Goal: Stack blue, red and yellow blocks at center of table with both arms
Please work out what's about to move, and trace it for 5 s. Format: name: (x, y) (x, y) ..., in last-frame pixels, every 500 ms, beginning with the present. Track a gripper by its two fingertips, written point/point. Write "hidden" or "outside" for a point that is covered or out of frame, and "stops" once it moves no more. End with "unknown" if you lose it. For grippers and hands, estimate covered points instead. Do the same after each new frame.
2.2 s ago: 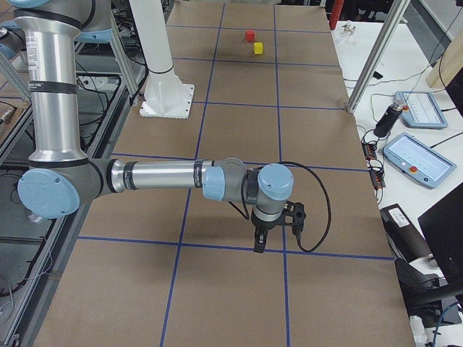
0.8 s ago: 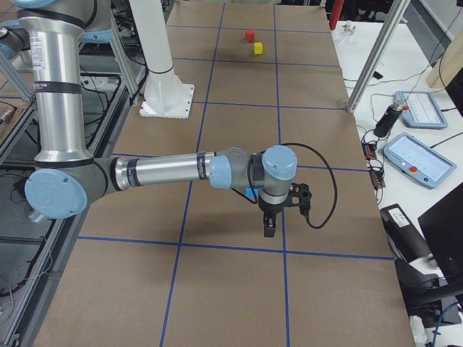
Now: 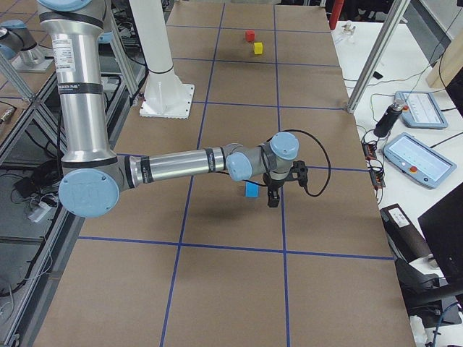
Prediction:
blue block: (252, 189) (252, 189) (252, 189) (254, 184) (259, 176) (263, 167) (272, 130) (268, 111) (260, 98) (257, 99) (256, 102)
robot's right gripper: (267, 183)/(270, 203) (260, 177)/(262, 197) (254, 175)/(255, 193) (251, 181)/(253, 198) (253, 183)/(254, 195) (262, 167)/(263, 177) (275, 124)/(276, 132) (269, 98)/(270, 105) (261, 94)/(262, 100) (258, 96)/(257, 102) (257, 99)/(257, 105)

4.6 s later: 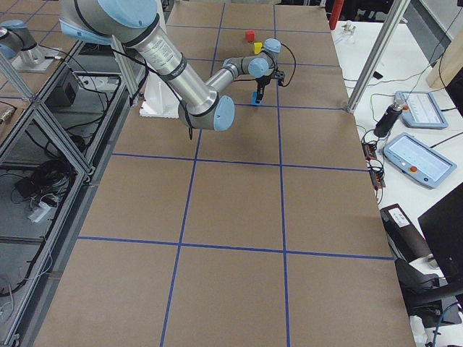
red block: (250, 35) (250, 35) (250, 35) (250, 35) (250, 35) (250, 35) (250, 35) (250, 35) (250, 35) (254, 35) (260, 34)
robot's left gripper: outside outside outside outside (265, 6)/(266, 12) (254, 17)/(256, 25) (252, 24)/(255, 31) (250, 28)/(253, 35) (249, 30)/(251, 37) stops
robot's right gripper: (257, 96)/(257, 102) (257, 99)/(257, 105) (259, 92)/(259, 102) (270, 80)/(270, 93) (286, 97)/(286, 112) (287, 116)/(289, 132) stops

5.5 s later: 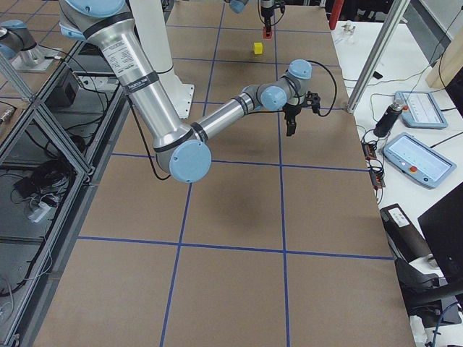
red block: (267, 33) (270, 45) (266, 60) (262, 75) (258, 90) (259, 93) stops
robot's left gripper: (266, 30)/(267, 35) (270, 41)/(271, 46) (261, 67)/(261, 73) (262, 81)/(261, 87) (259, 88)/(259, 94) (259, 90)/(259, 96) (259, 90)/(259, 96) (258, 91)/(258, 97) (257, 91)/(257, 97) (255, 90)/(256, 99) (257, 86)/(258, 97)
robot's right gripper: (287, 120)/(289, 135) (286, 121)/(288, 136) (288, 122)/(290, 137) (292, 132)/(295, 148) (292, 135)/(295, 152) stops

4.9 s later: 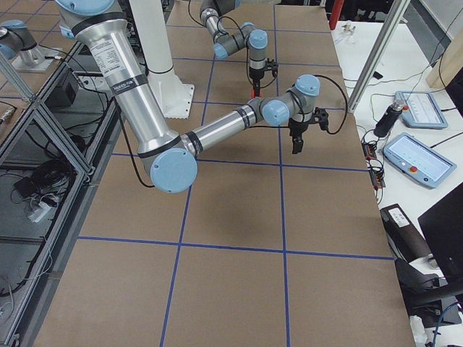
robot's left gripper: (255, 88)/(256, 99) (265, 70)/(265, 80) (268, 41)/(267, 51) (263, 34)/(262, 43) (259, 35)/(259, 44) (259, 37)/(259, 46) (260, 40)/(261, 49) (261, 41)/(261, 50) (260, 42)/(260, 50) (257, 43)/(258, 51) (257, 45)/(258, 50)

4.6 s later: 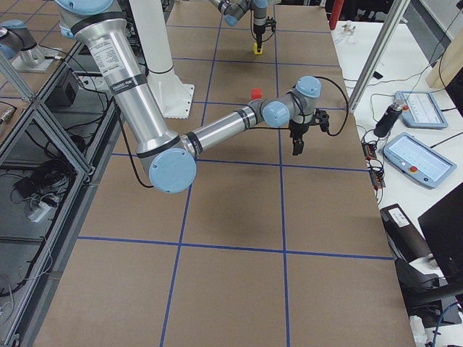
yellow block: (258, 48) (258, 47) (263, 44) (267, 42) (263, 48) (261, 61) (260, 74) (259, 84) (259, 86) stops
robot's left gripper: (257, 43)/(258, 51) (257, 45)/(258, 50) (261, 42)/(262, 46) (269, 36)/(269, 42) (263, 45)/(263, 51) (259, 67)/(259, 73) (262, 78)/(262, 84) (258, 81)/(259, 88) (258, 82)/(258, 89) stops

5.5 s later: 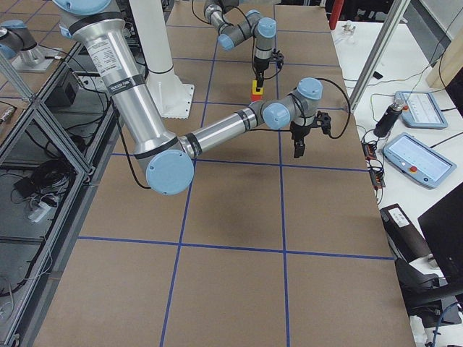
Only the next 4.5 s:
robot's left gripper: (257, 82)/(257, 90) (256, 78)/(258, 89) (264, 53)/(264, 63) (276, 12)/(274, 21) outside outside stops
robot's right gripper: (294, 139)/(296, 156) (294, 140)/(297, 157) (296, 140)/(299, 158) (298, 148)/(301, 165) (298, 172)/(300, 190) (299, 193)/(301, 215) (291, 201)/(290, 226) (282, 210)/(280, 236) (269, 217)/(266, 243) (268, 216)/(267, 242)

